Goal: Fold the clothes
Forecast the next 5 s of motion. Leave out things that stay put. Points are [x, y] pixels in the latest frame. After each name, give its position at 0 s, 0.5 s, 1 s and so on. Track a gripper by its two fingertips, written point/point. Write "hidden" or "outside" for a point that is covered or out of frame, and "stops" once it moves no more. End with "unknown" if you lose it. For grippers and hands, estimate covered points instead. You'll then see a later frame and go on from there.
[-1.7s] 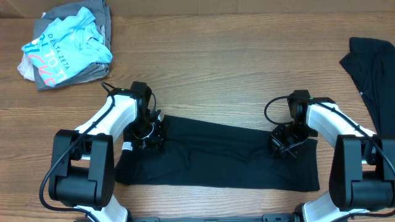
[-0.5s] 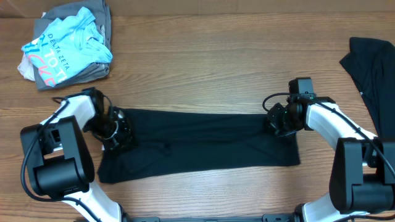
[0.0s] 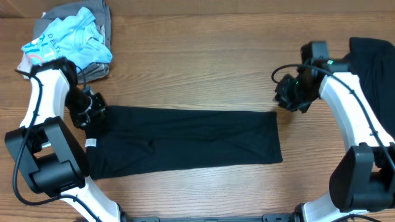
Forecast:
robot's left gripper: [107, 125]/[107, 125] [133, 128]/[154, 123] [137, 148]/[155, 146] [140, 145]/[155, 144] [139, 145]/[153, 143] [137, 153]/[150, 152] [138, 147]/[150, 146] [140, 154]/[140, 154] [135, 163]/[140, 163] [134, 172]/[159, 173] [146, 157]/[159, 156]
robot's right gripper: [272, 100]/[277, 104] [207, 121]/[227, 128] [205, 123]/[225, 133] [205, 122]/[225, 132] [206, 122]/[226, 132] [205, 122]/[226, 131] [205, 122]/[226, 131] [205, 121]/[226, 131] [205, 122]/[226, 131] [207, 128]/[227, 137] [213, 131]/[226, 137]

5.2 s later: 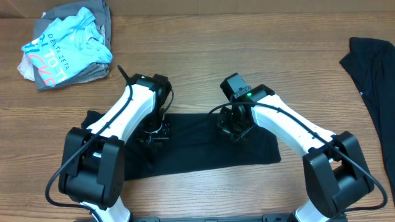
black shirt: [179, 143] [179, 143] [179, 143] [179, 142] [179, 140] [185, 136] [189, 134] [189, 134] [184, 134] [173, 135] [167, 136]
robot's left gripper: [154, 149]/[156, 149] [142, 144]/[142, 144] [131, 147]/[132, 147] [122, 146]/[122, 146] [117, 141]/[134, 128] [106, 127]/[130, 112] [107, 110]/[119, 105] [129, 131]/[130, 131] [119, 133]/[119, 133] [93, 139]/[95, 138] [72, 132]/[94, 113]
robot's right gripper: [221, 135]/[226, 138] [243, 139]/[243, 139] [254, 137]/[254, 137] [259, 134]/[259, 134] [267, 130]/[267, 130] [279, 125]/[279, 125] [288, 112]/[288, 112] [286, 114]/[286, 114] [286, 115]/[286, 115] [281, 114]/[282, 114] [279, 103]/[297, 116]

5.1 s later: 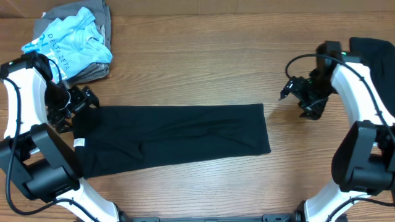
black shirt: [167, 136] [167, 136] [166, 136] [174, 134] [195, 131] [198, 131] [189, 132] [184, 132] stops
robot's left gripper: [78, 129]/[102, 108] [109, 124]/[133, 109] [120, 122]/[145, 110] [117, 124]/[143, 112] [116, 124]/[142, 113] stops
robot's right gripper: [279, 100]/[300, 116] [263, 117]/[282, 132] [250, 123]/[267, 136] [250, 136]/[250, 136] [285, 129]/[285, 129] [275, 122]/[275, 122] [237, 124]/[239, 125] [227, 126]/[232, 127] [253, 113]/[261, 116] [241, 132]/[243, 132] [252, 152]/[252, 153]

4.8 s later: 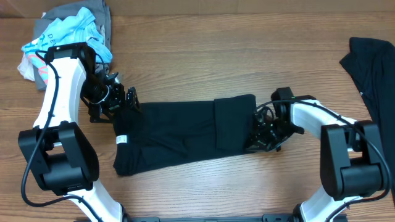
black shirt: [185, 131] [185, 131] [185, 131] [185, 131] [185, 131] [193, 132] [203, 132] [198, 134] [193, 134] [185, 134] [181, 134]
robot's right gripper: [245, 149]/[247, 150] [257, 136]/[259, 137] [269, 96]/[291, 109] [256, 113]/[274, 123] [246, 119]/[260, 128] [252, 131]/[253, 131] [273, 126]/[273, 126] [259, 131]/[259, 131] [254, 132]/[254, 132] [225, 127]/[226, 127] [202, 132]/[215, 132]

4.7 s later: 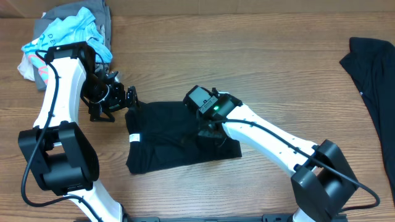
robot's right gripper: [215, 130]/[218, 130] [197, 133]/[210, 133] [195, 130]/[205, 131] [221, 95]/[221, 95] [198, 111]/[198, 111] [200, 114]/[200, 114] [189, 111]/[191, 111] [201, 117]/[201, 117] [207, 115]/[209, 116] [208, 154]/[210, 155] [205, 140]/[208, 142]

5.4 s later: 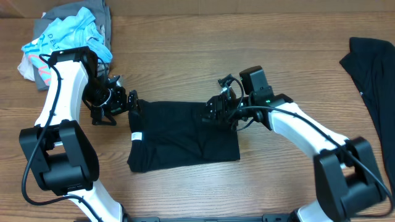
black shirt: [183, 134] [183, 134] [183, 134] [183, 134] [183, 134] [183, 134] [183, 134] [187, 134] [177, 135] [172, 136] [170, 137]
robot's left gripper: [116, 125]/[142, 114] [116, 124]/[142, 114] [116, 123]/[142, 113] [103, 131]/[129, 119] [113, 140]/[134, 127] [117, 140]/[136, 126] [136, 135]/[155, 124] [152, 130]/[153, 129] [143, 133]/[143, 133] [114, 134]/[114, 134] [135, 120]/[135, 120]
robot's right gripper: [197, 116]/[203, 119] [194, 116]/[200, 119] [200, 103]/[208, 106] [233, 94]/[258, 103] [249, 89]/[273, 100] stops

